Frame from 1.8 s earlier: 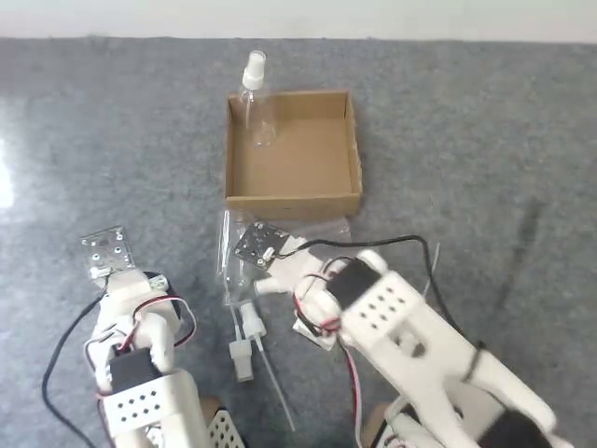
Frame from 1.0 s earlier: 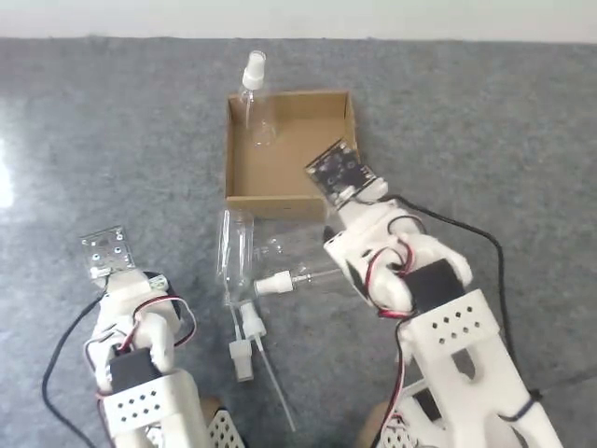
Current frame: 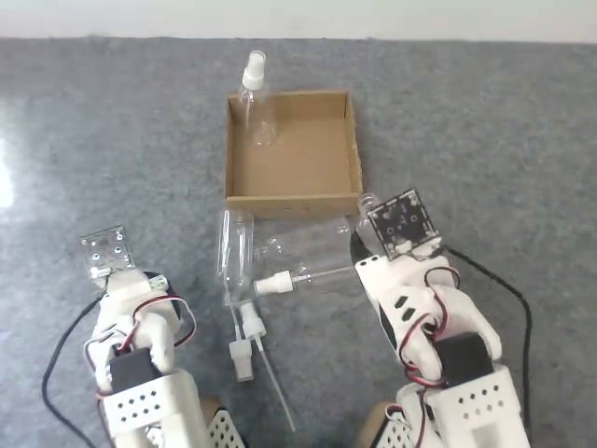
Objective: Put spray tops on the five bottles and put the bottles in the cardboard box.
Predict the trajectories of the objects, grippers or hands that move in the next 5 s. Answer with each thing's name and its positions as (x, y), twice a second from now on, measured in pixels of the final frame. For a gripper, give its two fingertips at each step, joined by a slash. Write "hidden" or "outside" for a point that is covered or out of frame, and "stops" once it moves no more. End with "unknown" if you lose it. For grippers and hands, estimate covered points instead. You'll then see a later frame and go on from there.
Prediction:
left gripper: (142, 283)/(149, 281) (140, 283)/(147, 282) (127, 278)/(135, 278) (156, 281)/(169, 282) (185, 283)/(202, 286) (215, 286)/(235, 289) (232, 296)/(258, 300) (233, 302)/(263, 303) (235, 307)/(264, 307) (239, 315)/(268, 314) (245, 299)/(265, 298)
right gripper: (354, 231)/(396, 212) (354, 229)/(396, 212) (354, 229)/(396, 212) (357, 227)/(400, 211) (360, 226)/(404, 209) stops

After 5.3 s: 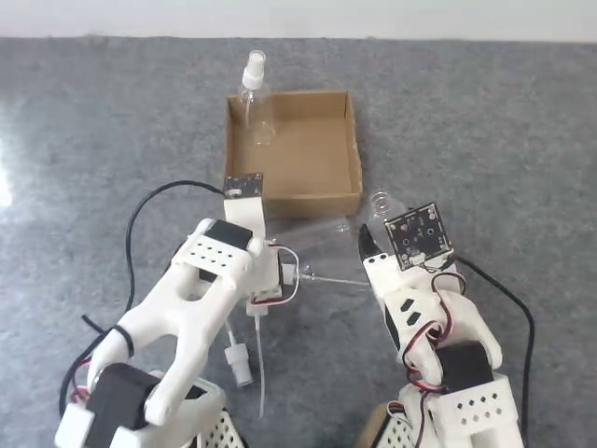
clear plastic bottle: (388, 230) (388, 230) (388, 230) (382, 233) (365, 242) (344, 251) (324, 259) (317, 261) (312, 263) stops
white spray top with curved tube: (258, 336) (262, 319) (265, 295) (246, 253) (230, 227) (200, 206) (200, 208) (192, 203) (188, 200) (191, 203) (196, 200)
left gripper: (248, 290)/(264, 289) (248, 269)/(265, 267) (248, 244)/(265, 240) (217, 207)/(235, 201) (189, 191)/(206, 180) (151, 186)/(163, 174) (148, 189)/(160, 178) (137, 188)/(148, 176) (131, 186)/(140, 173) (132, 188)/(143, 175) (138, 185)/(149, 172)
right gripper: (364, 224)/(408, 208) (364, 224)/(408, 208) (363, 224)/(407, 208) (357, 229)/(400, 212) (339, 238)/(381, 217) (316, 250)/(357, 226) (297, 258)/(336, 231) (288, 261)/(325, 231) (281, 263)/(316, 231) stops

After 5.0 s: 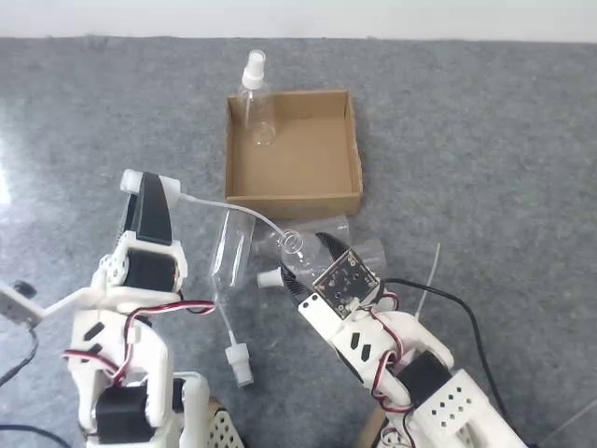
white spray top with curved tube: (196, 200) (208, 204) (221, 208) (234, 216) (242, 223) (252, 231) (263, 237) (271, 243) (281, 251) (290, 257) (293, 260)
left gripper: (138, 185)/(149, 172) (154, 188)/(167, 174) (171, 190)/(185, 177) (190, 196)/(205, 183) (200, 201)/(216, 189) (212, 207)/(227, 196) (224, 212)/(240, 202) (233, 217)/(251, 207) (246, 226)/(265, 218) (257, 235)/(283, 229) (262, 241)/(299, 236)

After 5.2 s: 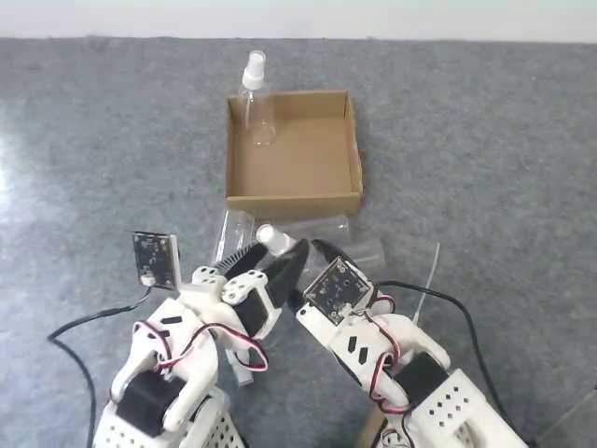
white spray top with curved tube: (295, 260) (295, 260) (291, 259) (291, 259) (291, 259) (291, 259) (295, 257) (294, 256) (294, 255) (293, 251) (291, 248)
left gripper: (264, 243)/(306, 239) (264, 245)/(313, 244) (248, 235)/(297, 232) (243, 230)/(291, 226) (196, 217)/(245, 203) (214, 224)/(262, 214) (219, 225)/(268, 216) (210, 223)/(258, 212) (197, 220)/(245, 205) (179, 211)/(227, 192) (194, 210)/(242, 193)

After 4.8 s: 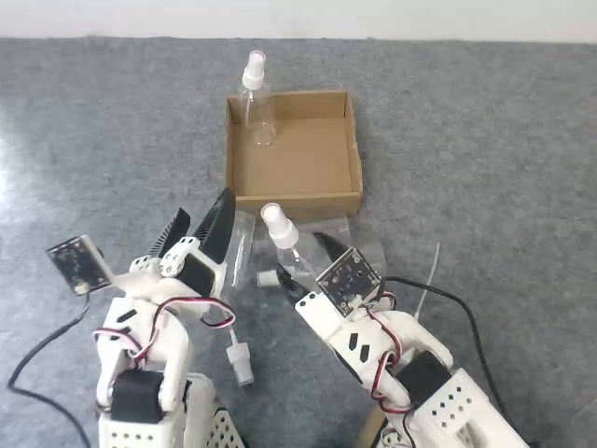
clear plastic bottle: (307, 262) (301, 263) (303, 267) (309, 264) (315, 259) (318, 258) (321, 248) (315, 230) (298, 208) (276, 182) (257, 161)
white spray top with curved tube: (293, 247) (288, 248) (298, 257) (306, 257) (314, 251) (316, 249) (321, 237) (315, 216) (297, 191) (273, 164) (252, 142)
left gripper: (181, 207)/(229, 188) (215, 215)/(262, 202) (228, 218)/(277, 210) (221, 213)/(270, 203) (179, 212)/(227, 194) (155, 216)/(179, 205) (148, 217)/(154, 214) (133, 215)/(139, 212) (123, 213)/(130, 210) stops
right gripper: (277, 264)/(312, 232) (269, 261)/(304, 230) (268, 262)/(303, 230) (274, 260)/(310, 229) (283, 255)/(321, 226) (286, 253)/(326, 225) (287, 242)/(333, 216) (281, 224)/(330, 197) (268, 204)/(314, 177) (251, 183)/(292, 158) (234, 163)/(274, 139)

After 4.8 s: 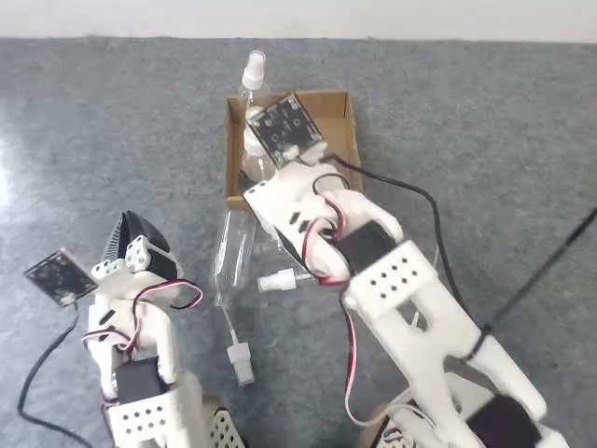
clear plastic bottle: (263, 168) (249, 149) (252, 133) (254, 128) (252, 131) (251, 133) (252, 138) stops
white spray top with curved tube: (258, 150) (243, 130) (248, 114) (251, 108) (248, 110) (247, 112) (248, 117) stops
right gripper: (241, 171)/(280, 147) (225, 151)/(264, 129) (230, 140)/(269, 119) (230, 127)/(270, 109) (226, 123)/(266, 108) (224, 123)/(265, 108) (226, 130)/(266, 114) (227, 133)/(267, 117) (229, 140)/(268, 125) (230, 147)/(270, 130) (230, 151)/(277, 131)

